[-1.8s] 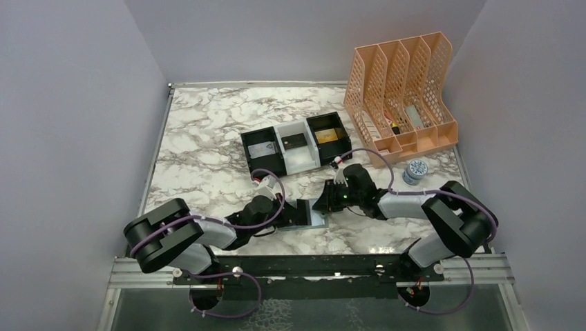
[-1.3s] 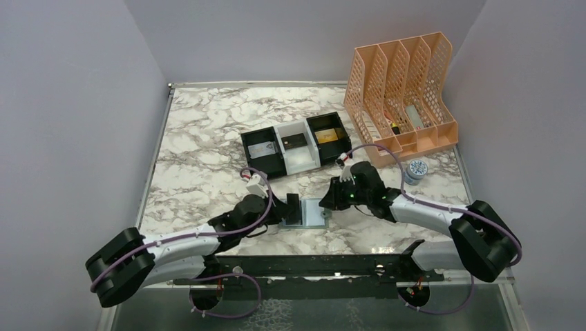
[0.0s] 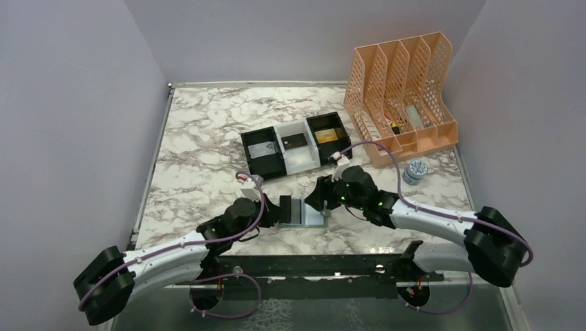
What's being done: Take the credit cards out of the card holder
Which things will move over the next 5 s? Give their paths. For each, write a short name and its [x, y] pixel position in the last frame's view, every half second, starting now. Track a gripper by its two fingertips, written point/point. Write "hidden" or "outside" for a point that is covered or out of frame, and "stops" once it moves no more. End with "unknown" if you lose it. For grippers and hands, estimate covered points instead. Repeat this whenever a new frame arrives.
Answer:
black credit card: [286, 208] [291, 193] [294, 187] [289, 189] [289, 189] [290, 189] [290, 188] [302, 165] [308, 148] hidden hidden
robot's left gripper: [284, 209]/[284, 209] [289, 194]/[289, 194] [291, 188]/[292, 188] [287, 189]/[287, 189] [287, 189]/[287, 189] [288, 189]/[288, 189] [288, 188]/[290, 190] [262, 158]/[282, 155] [239, 180]/[262, 174] [230, 182]/[254, 175] [226, 182]/[251, 174]
robot's right gripper: [306, 199]/[318, 195] [310, 179]/[321, 175] [303, 184]/[309, 178] [297, 190]/[298, 185] [294, 190]/[294, 189] [293, 190]/[293, 189] [292, 188]/[292, 188] [301, 157]/[302, 156] [305, 147]/[306, 147] [300, 137]/[300, 136] [296, 136]/[296, 135]

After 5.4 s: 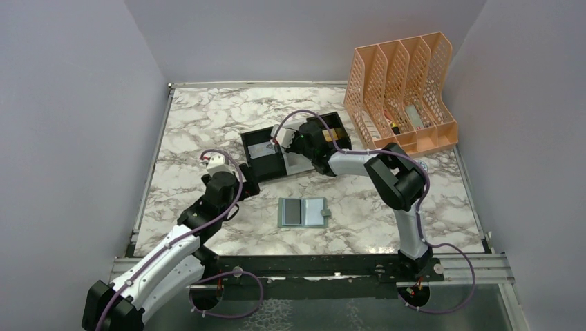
robot's left gripper: [231, 184]/[256, 177] [233, 180]/[258, 174] [235, 181]/[260, 176] [245, 171]/[271, 168] [246, 170]/[272, 170] [251, 174]/[276, 176] [254, 179]/[277, 183] [265, 182]/[285, 187] [276, 194]/[290, 199] [279, 204]/[290, 206] [283, 204]/[291, 204]
robot's right gripper: [293, 138]/[294, 134] [291, 144]/[294, 136] [290, 149]/[294, 136] [296, 132]/[309, 121] [306, 152]/[326, 148] [310, 163]/[332, 162] [308, 182]/[322, 182] [305, 194]/[314, 196] [301, 206]/[308, 208] [300, 210]/[306, 211] [299, 210]/[302, 210]

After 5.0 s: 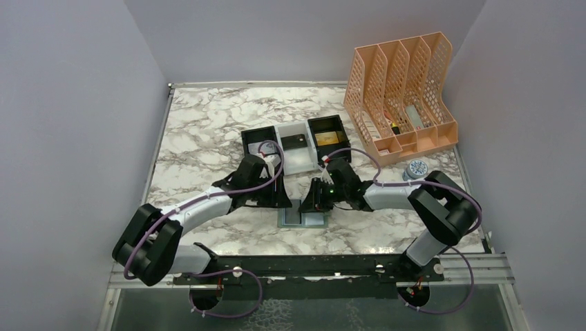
black credit card: [292, 212] [293, 212] [294, 212] [294, 213] [295, 214] [298, 214] [299, 214] [300, 214] [301, 214] [301, 213] [307, 212]
robot's left gripper: [283, 204]/[291, 204] [287, 208]/[290, 208] [288, 208]/[289, 208] [288, 210]/[288, 210] [287, 211]/[290, 211] [285, 214]/[289, 214] [283, 209]/[291, 208] [296, 215]/[300, 215] stops
robot's right gripper: [299, 210]/[303, 210] [301, 210]/[303, 210] [302, 210]/[303, 210] [302, 208]/[305, 209] [302, 211]/[303, 211] [305, 209]/[306, 209] [307, 210]/[308, 210] [307, 210]/[308, 210] [305, 209]/[309, 210] [307, 208]/[307, 208] [312, 210]/[313, 210]

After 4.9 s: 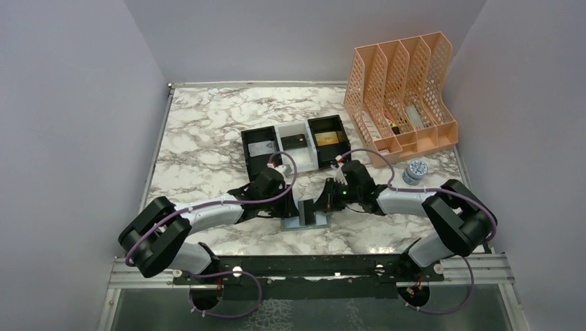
black credit card: [307, 212] [307, 213] [306, 213] [307, 211] [312, 206] [317, 200] [319, 187] [310, 157] [300, 141] [296, 142] hidden
robot's left gripper: [294, 213]/[298, 213] [296, 214]/[299, 214] [296, 214]/[298, 214] [296, 214]/[298, 214] [293, 215]/[296, 215] [282, 207]/[299, 209] [247, 177]/[274, 178] [222, 172]/[250, 172] [215, 171]/[244, 170] stops
robot's right gripper: [312, 208]/[313, 209] [310, 210]/[315, 212] [307, 214]/[310, 215] [309, 212]/[309, 212] [316, 204]/[317, 205] [320, 203]/[320, 203] [324, 191]/[325, 190] [319, 158]/[320, 157] [302, 134]/[303, 133] [299, 138]/[299, 137] [298, 137]/[298, 136]

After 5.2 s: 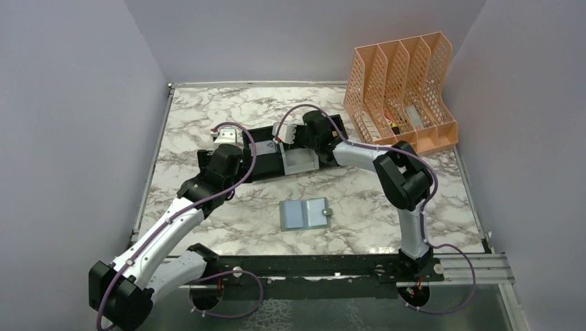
robot's left gripper: [215, 169]/[244, 168] [214, 169]/[243, 169] [214, 169]/[243, 169] [215, 170]/[244, 169] [215, 170]/[244, 169] [210, 170]/[239, 169] [207, 170]/[236, 168] [208, 169]/[237, 167] [208, 169]/[237, 166] [210, 169]/[239, 167] [244, 183]/[269, 181]
robot's right gripper: [295, 132]/[296, 131] [294, 137]/[295, 134] [293, 141]/[294, 133] [293, 145]/[293, 136] [295, 139]/[302, 127] [304, 181]/[314, 177] [310, 194]/[320, 190] [293, 214]/[306, 208] [287, 211]/[304, 206] [292, 208]/[299, 206] [293, 210]/[296, 209]

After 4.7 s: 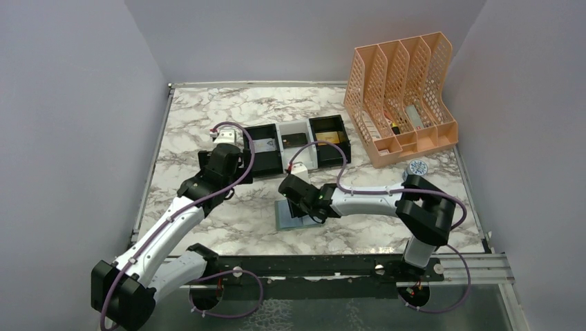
robot's left gripper: [217, 171]/[246, 169] [258, 198]/[279, 196] [284, 209]/[300, 210] [288, 212]/[301, 211] [298, 212]/[308, 212] [311, 215]/[323, 216] [266, 194]/[289, 192] [238, 203]/[262, 193] [235, 204]/[258, 194] [244, 204]/[269, 197] [269, 211]/[288, 208]
robot's right gripper: [291, 209]/[297, 207] [294, 211]/[297, 211] [296, 213]/[299, 213] [297, 211]/[302, 212] [314, 199]/[322, 200] [329, 187]/[339, 189] [313, 197]/[323, 197] [284, 209]/[297, 204] [284, 213]/[296, 209] [289, 210]/[294, 208] [293, 210]/[295, 210]

